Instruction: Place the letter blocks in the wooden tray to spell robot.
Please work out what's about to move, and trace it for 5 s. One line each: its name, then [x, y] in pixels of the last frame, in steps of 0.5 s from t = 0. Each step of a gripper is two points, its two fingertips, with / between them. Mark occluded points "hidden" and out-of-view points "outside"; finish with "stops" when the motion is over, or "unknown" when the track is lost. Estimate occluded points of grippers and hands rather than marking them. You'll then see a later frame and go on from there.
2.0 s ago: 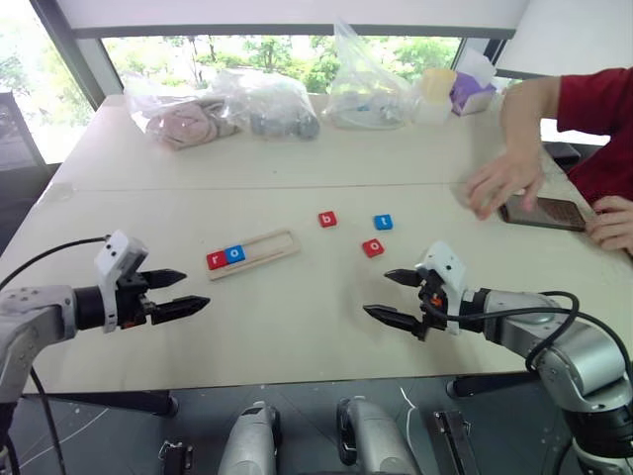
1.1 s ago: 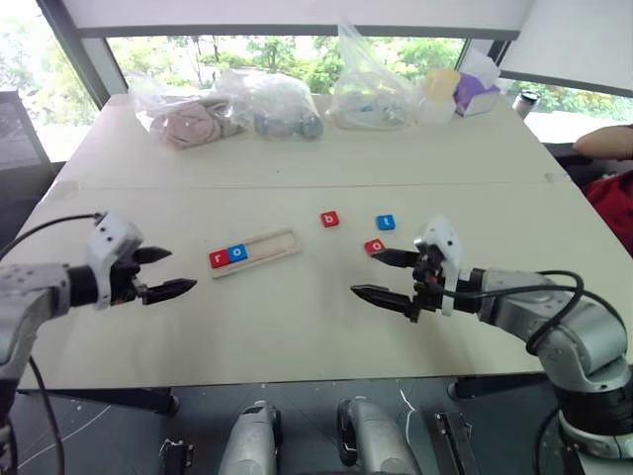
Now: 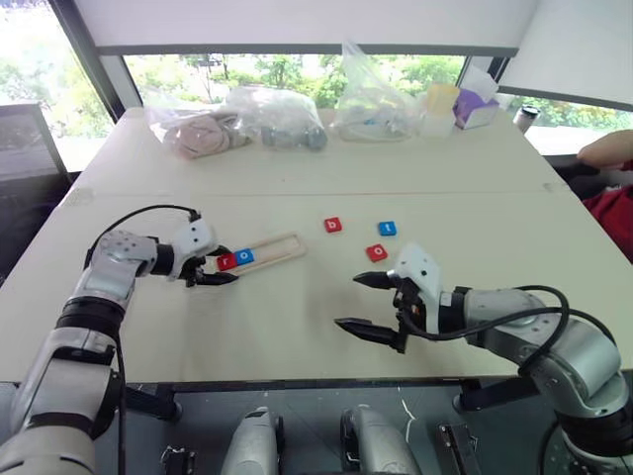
wooden tray: [261, 256] [288, 271] [300, 295] [290, 297] stops
red letter r block: [226, 261] [250, 271] [261, 290] [252, 293] stops
blue letter o block: [244, 256] [269, 268] [282, 290] [272, 293] stops
red letter b block: [332, 225] [335, 223] [333, 223] [324, 222] [325, 223] [320, 222] [400, 207] [409, 281] stops
blue letter t block: [387, 229] [391, 227] [388, 227] [379, 225] [381, 225] [374, 224] [383, 225] stops
left gripper: [232, 252]/[239, 278] [259, 261]/[259, 289] [272, 281]/[268, 311] [239, 278]/[236, 318] [179, 180]/[204, 202] [181, 197]/[209, 218] [256, 233]/[274, 267] [290, 246]/[303, 285] [281, 251]/[292, 290] [273, 277]/[269, 327] [268, 275]/[267, 323]
right gripper: [352, 279]/[334, 321] [363, 268]/[343, 308] [367, 270]/[346, 307] [368, 253]/[343, 287] [332, 213]/[308, 223] [328, 218]/[313, 225] [408, 206]/[391, 214] [417, 278]/[398, 281] [427, 252]/[385, 256] [425, 253]/[403, 284] [419, 264]/[407, 287]

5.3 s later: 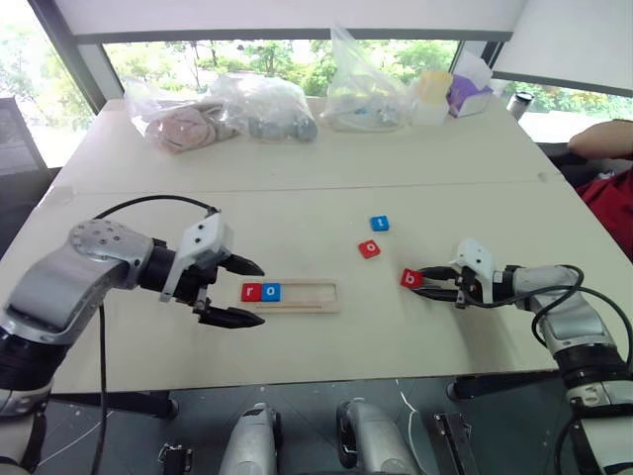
red letter b block: [411, 279] [319, 269] [293, 284] [291, 292] [289, 292] [286, 292] [283, 293] [282, 294] [285, 293] stops
red letter o block: [369, 249] hidden [366, 247] [366, 247] [366, 247] hidden [360, 247] [362, 246] [372, 246] [383, 261] [395, 275]
left gripper: [265, 274]/[265, 322] [204, 274]/[213, 314] [204, 272]/[216, 312] [207, 269]/[220, 310] [208, 268]/[221, 308] [228, 247]/[241, 286] [248, 230]/[261, 268] [248, 236]/[260, 275] [248, 243]/[257, 284] [251, 248]/[256, 290] [255, 253]/[256, 296]
right gripper: [415, 271]/[409, 289] [325, 258]/[319, 279] [299, 273]/[294, 294] [296, 276]/[291, 305] [292, 270]/[286, 311] [329, 238]/[307, 270] [369, 220]/[338, 234] [370, 232]/[349, 243] [380, 239]/[364, 251] [392, 244]/[374, 265] [404, 249]/[384, 279]

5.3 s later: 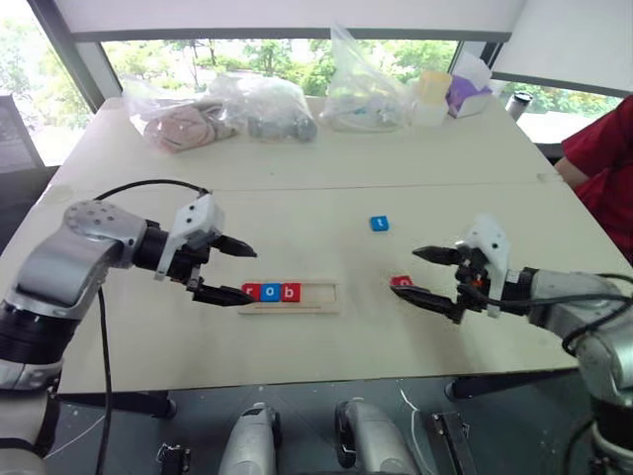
red letter o block: [402, 284] [397, 284] [395, 285] [321, 276] [310, 291] stops
blue letter t block: [379, 224] [375, 222] [376, 223] [380, 223] [377, 223] [376, 222] [376, 222] [375, 222] [380, 225] [401, 235] hidden
left gripper: [257, 255]/[255, 300] [272, 265]/[269, 314] [263, 271]/[264, 320] [226, 262]/[231, 309] [237, 263]/[243, 311] [236, 263]/[242, 310] [238, 253]/[247, 299] [243, 231]/[255, 275] [248, 216]/[262, 259] [257, 229]/[269, 273] [270, 230]/[278, 273]
right gripper: [411, 251]/[390, 287] [406, 263]/[396, 292] [398, 275]/[393, 295] [325, 266]/[320, 288] [314, 280]/[309, 302] [308, 272]/[303, 306] [318, 256]/[310, 293] [352, 232]/[336, 254] [385, 215]/[363, 225] [409, 237]/[390, 243] [423, 260]/[383, 266]

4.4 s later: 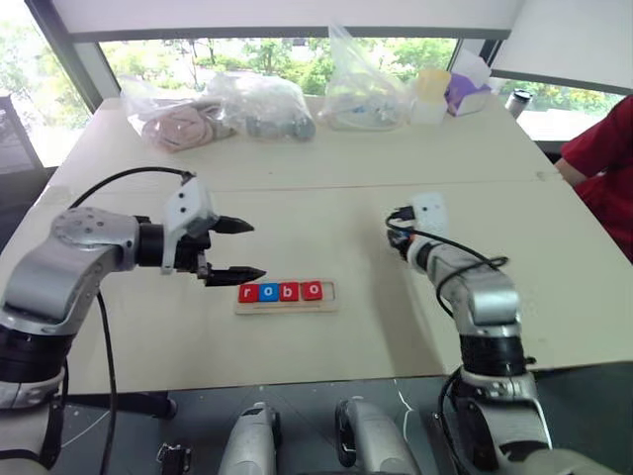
blue letter t block: [401, 235] hidden hidden [401, 280] [400, 282] [349, 284] [333, 290] [329, 291] [324, 291] stops
left gripper: [254, 229]/[266, 273] [270, 229]/[279, 272] [273, 243]/[278, 289] [277, 259]/[277, 308] [270, 264]/[271, 313] [248, 263]/[252, 306] [243, 262]/[249, 306] stops
right gripper: [408, 230]/[389, 237] [416, 267]/[394, 270] [420, 264]/[390, 281] [415, 268]/[400, 300] [404, 273]/[395, 294] [350, 271]/[350, 296] [331, 279]/[334, 303] [326, 278]/[329, 305] [321, 278]/[325, 306] [327, 242]/[323, 284] [336, 249]/[333, 293]

